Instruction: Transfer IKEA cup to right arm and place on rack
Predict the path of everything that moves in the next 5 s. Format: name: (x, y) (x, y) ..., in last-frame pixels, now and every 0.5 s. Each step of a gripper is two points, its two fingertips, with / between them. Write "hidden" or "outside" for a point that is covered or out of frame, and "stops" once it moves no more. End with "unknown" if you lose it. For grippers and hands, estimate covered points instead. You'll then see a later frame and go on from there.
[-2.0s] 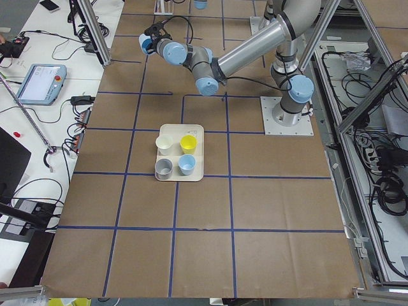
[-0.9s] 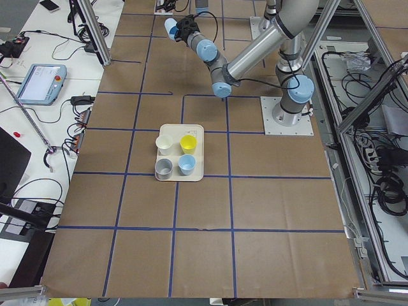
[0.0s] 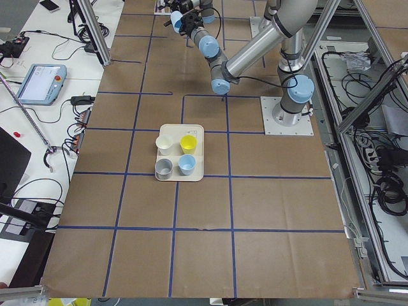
robot's right gripper: (159, 7)/(165, 23) (161, 1)/(166, 18) (164, 3)/(169, 19) (165, 2)/(170, 19) (166, 4)/(171, 20) (167, 6)/(172, 23) (168, 8)/(173, 24) (169, 9)/(174, 24) (169, 9)/(174, 25) (168, 12)/(172, 24) (168, 13)/(172, 23)

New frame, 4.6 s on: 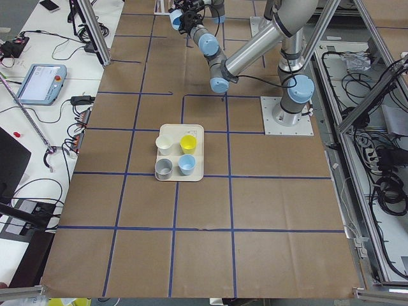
light blue cup: (177, 20) (177, 19) (175, 16) (171, 11) (167, 5) (164, 2) hidden hidden hidden hidden hidden
robot's left gripper: (184, 18)/(184, 18) (181, 20)/(186, 16) (176, 23)/(190, 12) (168, 30)/(180, 16) (161, 47)/(168, 30) (162, 66)/(164, 50) (169, 68)/(168, 53) (178, 61)/(177, 47) (186, 55)/(184, 42) stops
robot's right gripper: (168, 12)/(172, 23) (168, 13)/(172, 23) (168, 12)/(171, 23) (165, 8)/(168, 19) outside/(161, 6) outside outside outside outside outside outside

